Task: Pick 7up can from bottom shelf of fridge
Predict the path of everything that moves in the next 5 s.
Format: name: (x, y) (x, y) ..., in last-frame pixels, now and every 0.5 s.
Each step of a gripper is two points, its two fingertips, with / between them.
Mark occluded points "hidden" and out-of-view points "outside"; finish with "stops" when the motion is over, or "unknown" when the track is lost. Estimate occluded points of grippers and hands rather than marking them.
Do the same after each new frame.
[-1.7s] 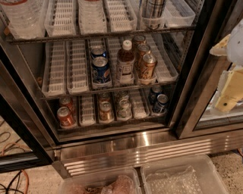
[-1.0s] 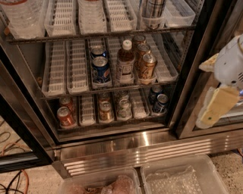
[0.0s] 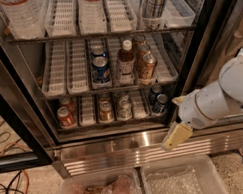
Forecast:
robot gripper: (163, 148)/(172, 100) (156, 152)/(167, 108) (148, 157)/(161, 115) (139, 160)/(156, 124) (136, 156)/(156, 125) (134, 156)/(156, 125) (132, 152)/(156, 123) (127, 144)/(156, 118) (123, 136)/(154, 113) (119, 132)/(151, 109) (116, 127)/(148, 106)

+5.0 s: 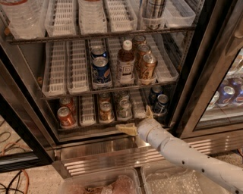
robot gripper: (116, 127)/(148, 106) (114, 125)/(145, 105) (112, 123)/(143, 104) (112, 122)/(143, 105) (112, 120)/(141, 104) (112, 117)/(138, 103) (112, 113)/(137, 102) (114, 110)/(134, 102) (115, 110)/(132, 103) (115, 110)/(132, 103) (114, 108)/(131, 100)

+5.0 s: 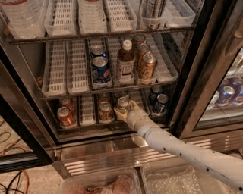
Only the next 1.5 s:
silver-green 7up can: (123, 106) (124, 107) (128, 112) (131, 117)
robot gripper: (114, 108)/(131, 100) (114, 110)/(130, 100) (118, 117)/(133, 104) (121, 123)/(137, 109)

